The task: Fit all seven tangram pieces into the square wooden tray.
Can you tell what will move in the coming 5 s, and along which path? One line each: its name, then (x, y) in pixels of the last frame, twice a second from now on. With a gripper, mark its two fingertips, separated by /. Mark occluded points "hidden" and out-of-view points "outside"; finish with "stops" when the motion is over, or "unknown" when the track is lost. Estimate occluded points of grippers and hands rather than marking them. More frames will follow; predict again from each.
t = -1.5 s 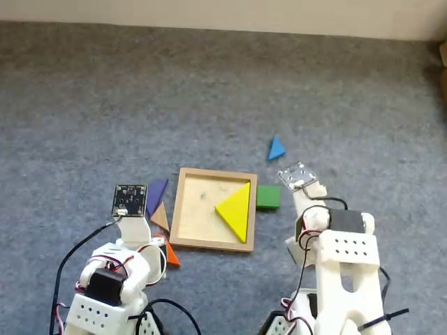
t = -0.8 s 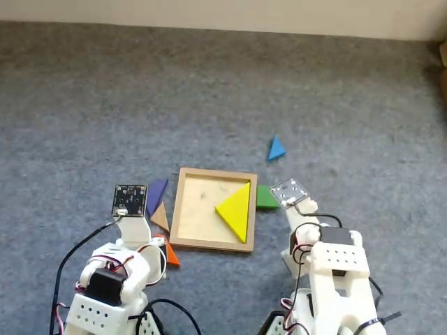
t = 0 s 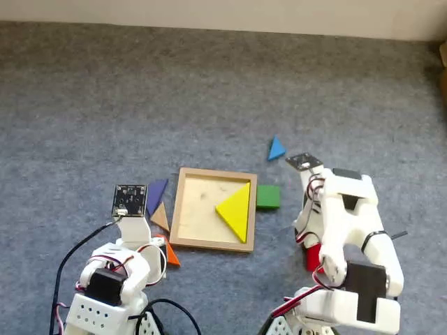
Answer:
red large triangle: (321, 260) (319, 263) (317, 267) (316, 270) (316, 249) (317, 230) (317, 230) (317, 231) (318, 232) (317, 226) (314, 219)
right gripper: (307, 257)/(331, 249) (308, 264)/(331, 255) (309, 271)/(331, 262) (309, 278)/(331, 268) (307, 247)/(329, 239) (304, 219)/(327, 212) (298, 223)/(323, 218) (300, 229)/(323, 225) (303, 233)/(323, 229) (302, 228)/(322, 224) (300, 220)/(320, 216)

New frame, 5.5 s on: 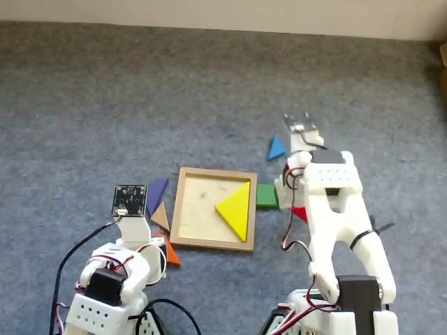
red large triangle: (312, 212) hidden hidden (214, 177) (217, 181) hidden (212, 186) (216, 186) stops
right gripper: (298, 213)/(318, 209) (254, 198)/(271, 188) (219, 202)/(230, 186) (214, 194)/(222, 176) (214, 199)/(223, 180) (212, 200)/(224, 181) (210, 198)/(225, 182) (211, 199)/(226, 184) (213, 198)/(228, 185) (218, 196)/(233, 185) (238, 191)/(255, 183)

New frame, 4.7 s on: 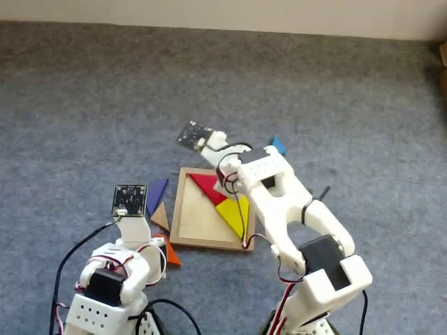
green square: hidden (268, 196) (268, 196) (268, 196) (267, 196) hidden (277, 186) hidden hidden hidden hidden
left gripper: (142, 255)/(147, 257) (142, 255)/(147, 257) (144, 246)/(149, 247) (135, 238)/(141, 238) (118, 234)/(123, 234) (106, 232)/(111, 231) (102, 231)/(108, 231) (102, 231)/(108, 231) (102, 230)/(107, 230) stops
right gripper: (219, 195)/(235, 185) (251, 188)/(268, 181) (272, 189)/(290, 186) (270, 195)/(292, 193) (259, 201)/(284, 198) (261, 198)/(286, 195) (266, 193)/(288, 190) (251, 203)/(272, 196) (230, 217)/(250, 207) (216, 223)/(235, 212) (202, 230)/(221, 217)

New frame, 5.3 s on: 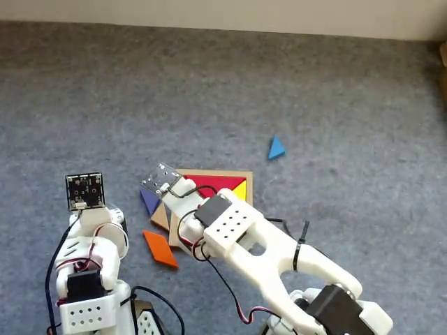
right gripper: (194, 234)/(212, 221) (200, 232)/(219, 218) (205, 230)/(225, 216) (238, 200)/(260, 193) (263, 155)/(286, 156) (263, 154)/(285, 156) (263, 154)/(285, 155) (264, 153)/(284, 154) (269, 152)/(284, 152) (269, 162)/(281, 161) (264, 186)/(276, 183)

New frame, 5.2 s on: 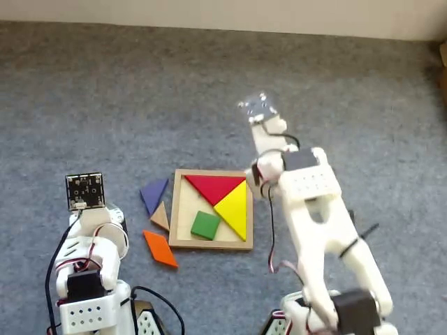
red large triangle: (214, 186) (214, 186) (214, 186) (214, 186) (214, 186) (214, 186) (214, 186) (214, 186) (214, 186) (218, 192) (219, 194)
green square: (205, 225) (205, 225) (205, 225) (205, 225) (205, 225) (205, 225) (204, 224) (204, 224) (205, 225) (216, 230) (219, 231)
square wooden tray: (212, 209) (212, 209) (212, 209) (212, 209) (212, 209) (212, 209) (212, 209) (212, 209) (212, 209) (219, 217) (221, 218)
yellow large triangle: (235, 209) (235, 209) (235, 209) (235, 209) (235, 209) (235, 209) (235, 209) (235, 209) (235, 209) (241, 213) (243, 214)
right gripper: (263, 196)/(275, 191) (247, 232)/(255, 222) (229, 241)/(235, 230) (227, 242)/(233, 230) (224, 241)/(230, 230) (223, 244)/(229, 233) (214, 242)/(223, 232) (208, 240)/(215, 230) (211, 240)/(218, 231) (232, 245)/(239, 235) (274, 245)/(281, 238)

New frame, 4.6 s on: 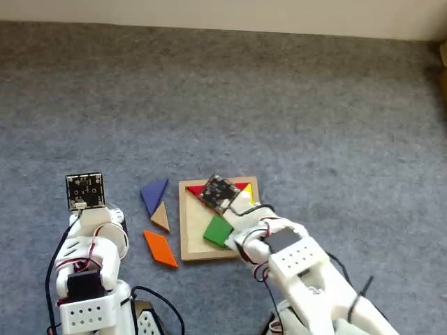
orange parallelogram: (160, 248) (160, 248) (160, 248) (160, 248) (160, 248) (160, 248) (160, 249) (155, 252) (149, 255) (144, 240) (168, 215)
left gripper: (101, 226)/(106, 226) (101, 226)/(106, 226) (102, 226)/(108, 227) (103, 226)/(109, 227) (111, 229)/(117, 230) (134, 241)/(145, 244) (139, 245)/(159, 250) (140, 247)/(157, 252) (140, 248)/(155, 254) (137, 234)/(151, 239) (161, 209)/(175, 213)
right gripper: (237, 246)/(244, 237) (284, 244)/(291, 239) (290, 240)/(297, 237) (296, 236)/(303, 234) (300, 234)/(307, 233) stops

